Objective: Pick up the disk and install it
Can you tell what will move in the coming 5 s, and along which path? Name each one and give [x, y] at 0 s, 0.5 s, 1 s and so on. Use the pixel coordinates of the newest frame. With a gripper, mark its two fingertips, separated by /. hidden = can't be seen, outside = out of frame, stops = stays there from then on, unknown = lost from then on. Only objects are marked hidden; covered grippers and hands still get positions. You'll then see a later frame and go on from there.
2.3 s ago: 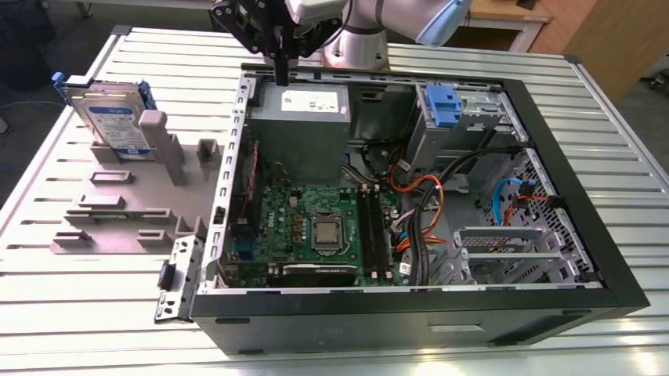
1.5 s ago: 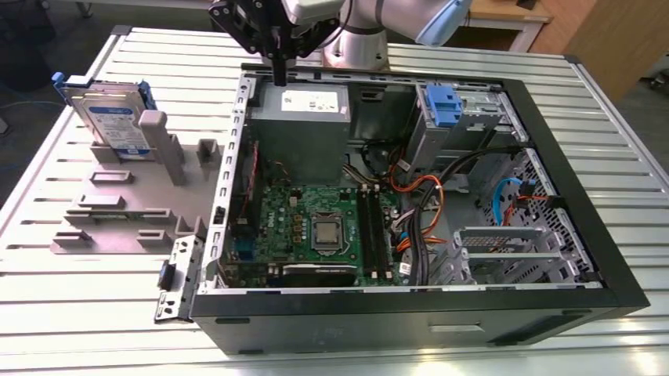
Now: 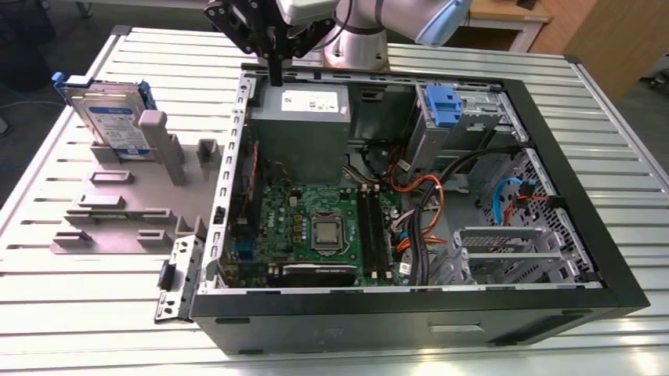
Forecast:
gripper: [281, 83]/[280, 83] [280, 83]/[279, 83] [278, 83]/[278, 83] [277, 83]/[277, 83] [276, 83]/[276, 83] [276, 83]/[275, 83] [274, 83]/[274, 83] [273, 83]/[272, 83] [272, 83]/[272, 83] stops

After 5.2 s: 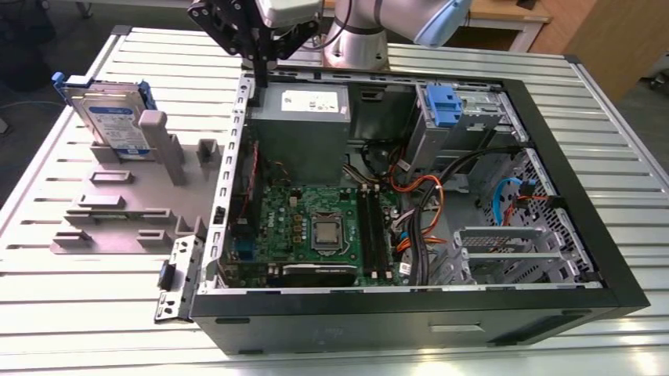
gripper: [267, 84]/[266, 84] [264, 84]/[263, 84] [260, 84]/[259, 84] [256, 84]/[256, 84] [253, 84]/[253, 84] [250, 84]/[250, 84] [248, 84]/[247, 84] [246, 84]/[245, 84] [244, 84]/[243, 84] stops

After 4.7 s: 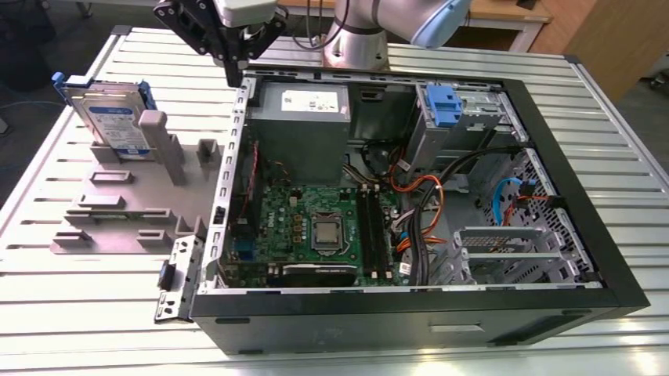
gripper: [240, 84]/[240, 84] [238, 82]/[237, 82] [236, 80]/[235, 80] [231, 79]/[230, 79] [226, 78]/[225, 78] [220, 77]/[220, 77] [218, 77]/[218, 77] [217, 77]/[217, 77] [216, 77]/[215, 77] stops

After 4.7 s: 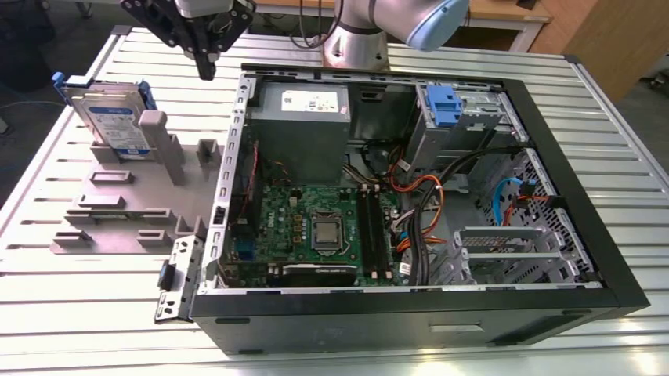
gripper: [213, 77]/[212, 77] [211, 77]/[210, 77] [209, 77]/[209, 77] [207, 77]/[207, 77] [205, 76]/[205, 76] [203, 77]/[203, 76] [202, 76]/[201, 76] [200, 76]/[199, 76] [197, 77]/[197, 76] stops

